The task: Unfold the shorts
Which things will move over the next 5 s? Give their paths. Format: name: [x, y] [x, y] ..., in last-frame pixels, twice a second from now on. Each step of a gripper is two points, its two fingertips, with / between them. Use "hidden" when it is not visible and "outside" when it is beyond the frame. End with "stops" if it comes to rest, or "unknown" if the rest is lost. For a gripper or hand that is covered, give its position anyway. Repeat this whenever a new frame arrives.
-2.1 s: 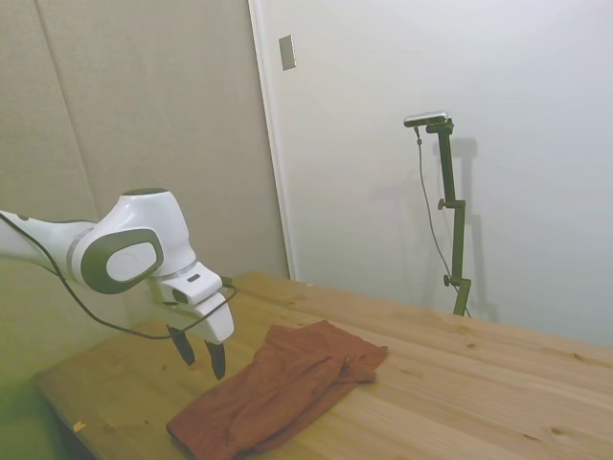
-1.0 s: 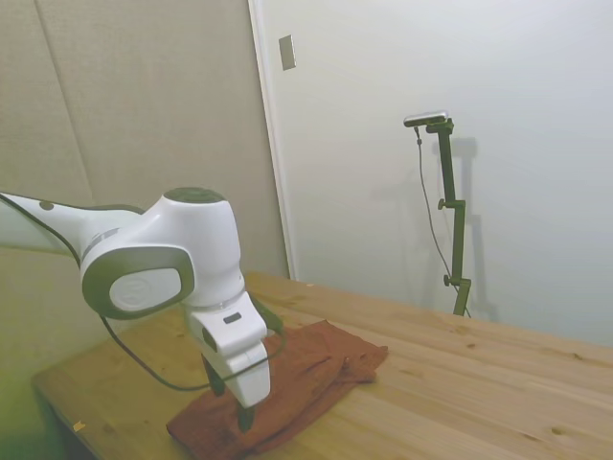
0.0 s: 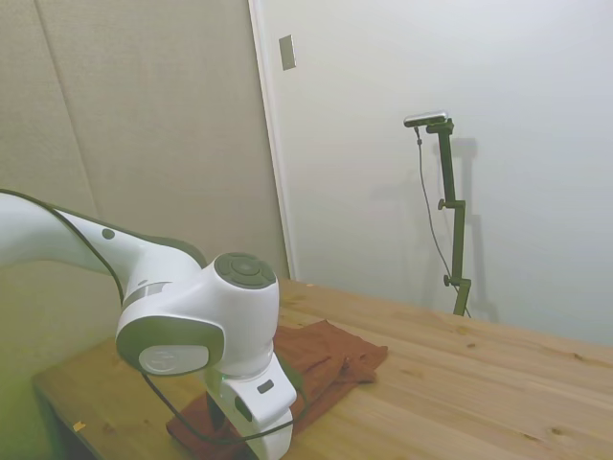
rust-orange shorts: [275, 389] [275, 389] [275, 389] [274, 388] [272, 388] [270, 386] [267, 385] [266, 384] stops
gripper: outside/[218, 428] outside/[218, 439] [232, 446]/[229, 442] [230, 392]/[230, 392] [226, 377]/[226, 377] [217, 367]/[217, 367] [208, 361]/[208, 361] [194, 355]/[194, 355] [188, 355]/[188, 355] [170, 364]/[170, 364] [167, 369]/[167, 369]

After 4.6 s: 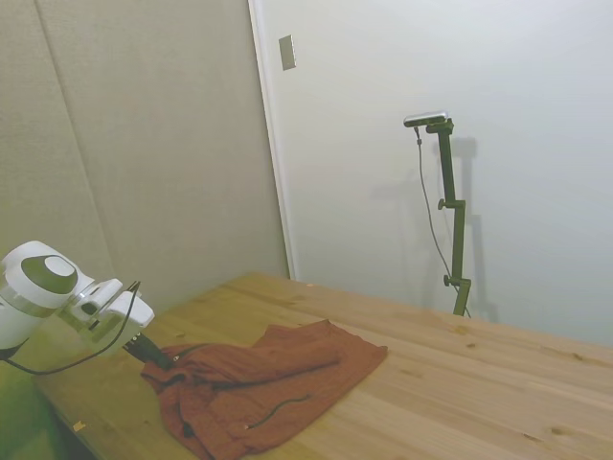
gripper: [167, 365]/[167, 365] [163, 370]/[163, 370] [164, 369]/[157, 375] [212, 326]/[198, 323] [301, 340]/[280, 323] [335, 353]/[314, 331] [339, 363]/[317, 341] [333, 361]/[317, 345] [330, 355]/[322, 348] [321, 338]/[320, 338] [296, 300]/[296, 300]

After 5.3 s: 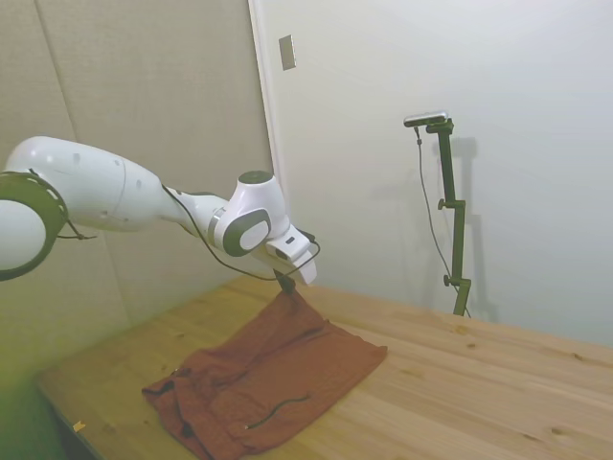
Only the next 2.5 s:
gripper: [292, 292]/[292, 292] [277, 291]/[277, 291] [256, 293]/[256, 293] [238, 302]/[237, 301] [234, 303]/[222, 298] [239, 303]/[220, 300]

